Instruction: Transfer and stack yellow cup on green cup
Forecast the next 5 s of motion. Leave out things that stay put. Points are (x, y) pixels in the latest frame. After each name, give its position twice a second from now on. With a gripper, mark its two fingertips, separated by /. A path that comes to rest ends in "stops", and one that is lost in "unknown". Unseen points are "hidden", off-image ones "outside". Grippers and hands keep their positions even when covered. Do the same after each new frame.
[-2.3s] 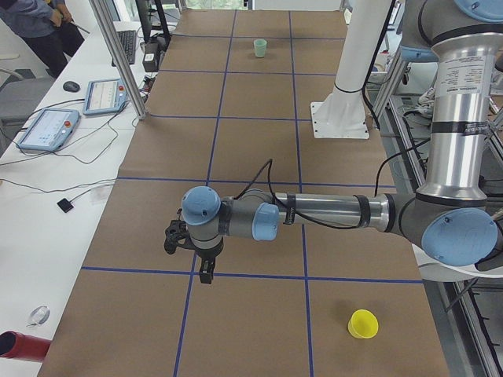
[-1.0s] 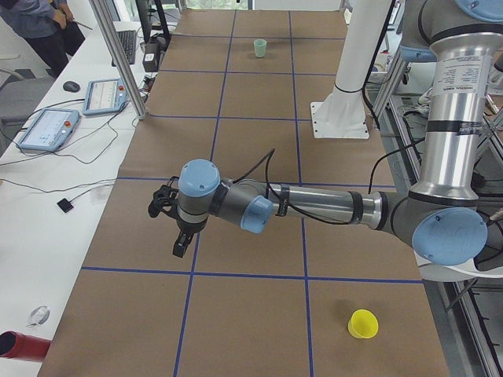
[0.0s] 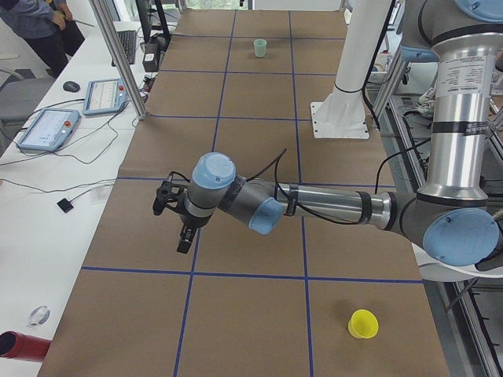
robot's left gripper: (182, 250)/(190, 223) (194, 286)/(184, 258) (212, 320)/(188, 298) (249, 334)/(216, 326) (295, 330)/(262, 338) (333, 313)/(307, 333) (348, 309)/(329, 332) (354, 304)/(338, 328) (358, 311)/(344, 336) (362, 308)/(350, 333) (366, 307)/(356, 333)
robot's right gripper: (242, 8)/outside (249, 11)/(248, 4) stops

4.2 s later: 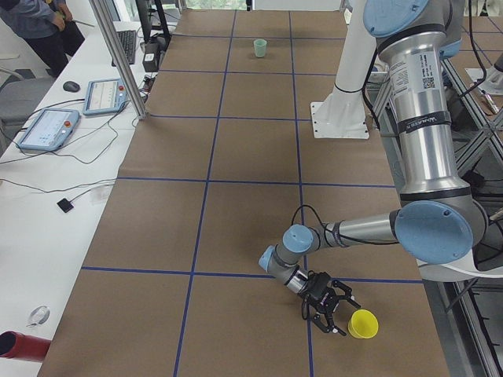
yellow cup: (363, 324) (363, 324) (363, 324) (364, 326) (364, 328) (365, 330) (376, 339) (389, 349) (382, 363) (340, 365) (273, 358)
robot's left gripper: (360, 309)/(346, 334) (364, 307)/(353, 333) (367, 309)/(358, 335) (372, 319)/(363, 346) (374, 320)/(365, 347) (375, 324)/(368, 345) (383, 331)/(376, 352) (402, 344)/(392, 366) (406, 360)/outside outside outside

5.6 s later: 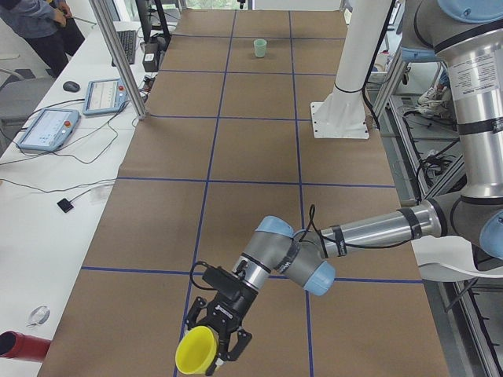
yellow cup: (196, 350) (132, 234) (132, 139) (167, 95) (201, 81) (234, 67) (238, 71) (238, 76) (240, 78) (242, 80) (244, 80)
robot's left gripper: (206, 375)/(184, 354) (124, 269)/(116, 245) (118, 138)/(125, 122) (174, 89)/(186, 80) (218, 68)/(232, 63) (236, 72)/(250, 69) (233, 72)/(247, 69) (230, 79)/(244, 77) (232, 80)/(246, 79) (234, 80)/(249, 79) (239, 80)/(253, 79)
robot's right gripper: (242, 10)/(239, 4) (240, 10)/(237, 4) (235, 8)/(231, 2) (230, 4)/outside outside (222, 17)/(220, 18) (237, 43)/(237, 44) (246, 55)/(246, 54) (245, 61)/(245, 59) (244, 67)/(244, 64) (244, 72)/(244, 68)

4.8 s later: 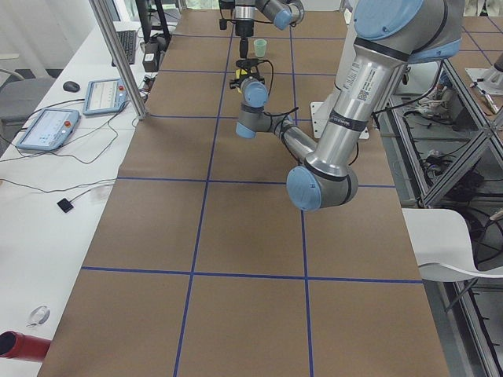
yellow cup: (244, 81) (245, 80) (246, 79) (247, 79) (246, 80) (246, 81) (245, 80) (234, 71) (221, 59) (215, 49) (218, 44)
robot's left gripper: (237, 80)/(251, 79) (239, 80)/(254, 78) (240, 79)/(255, 77) (241, 79)/(256, 78) (242, 81)/(256, 79) (241, 81)/(257, 79) (239, 83)/(259, 81) (236, 87)/(255, 85) (227, 96)/(245, 92) (205, 117)/(222, 112) (184, 149)/(200, 142)
robot's right gripper: (243, 70)/(244, 66) (245, 74)/(245, 71) (248, 79)/(248, 75) (249, 80)/(249, 77) (249, 81)/(249, 80) (247, 80)/(247, 80) (245, 80)/(245, 79) (238, 74)/(238, 74) (220, 56)/(220, 56) (214, 47)/(214, 47) (215, 46)/(215, 46)

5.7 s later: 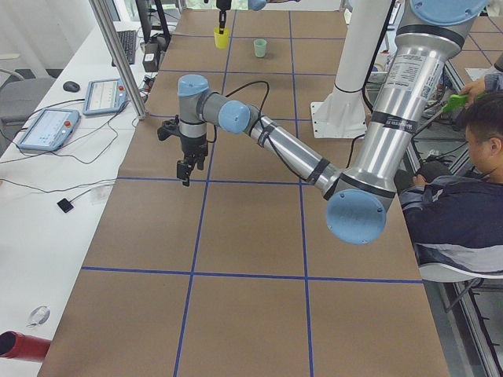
yellow cup: (222, 38) (236, 34) (250, 31) (257, 29) (259, 31) (259, 33) (260, 34) (260, 37) (260, 42) stops
robot's left gripper: (186, 184)/(200, 169) (195, 209)/(208, 191) (206, 219)/(217, 200) (213, 220)/(222, 199) (215, 219)/(224, 197) (216, 216)/(225, 195) (216, 216)/(225, 194) (216, 215)/(225, 194) (217, 216)/(226, 194) (217, 217)/(226, 195) (220, 224)/(229, 202)
robot's right gripper: (221, 37)/(221, 36) (234, 28)/(234, 28) (251, 27)/(250, 27) (257, 28)/(257, 28) (258, 30)/(258, 30) (259, 32)/(259, 32) (259, 33)/(259, 33) (259, 34)/(259, 34) (259, 35)/(258, 33) (258, 34)/(255, 29) (247, 20)/(246, 14)

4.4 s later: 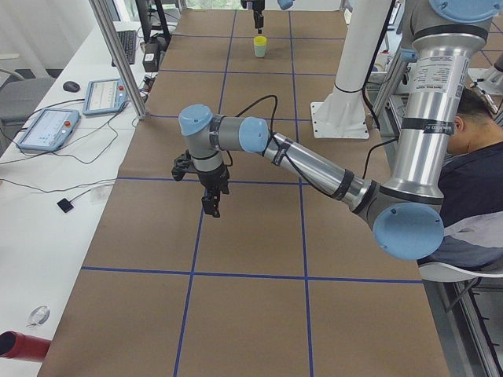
robot's left gripper: (217, 216)/(226, 195) (219, 220)/(228, 199) (218, 245)/(229, 221) (229, 270)/(237, 242) (235, 278)/(241, 250) (232, 281)/(238, 253) stops
robot's right gripper: (260, 35)/(257, 31) (250, 25)/(248, 19) (246, 6)/outside (253, 3)/outside (254, 4)/outside stops

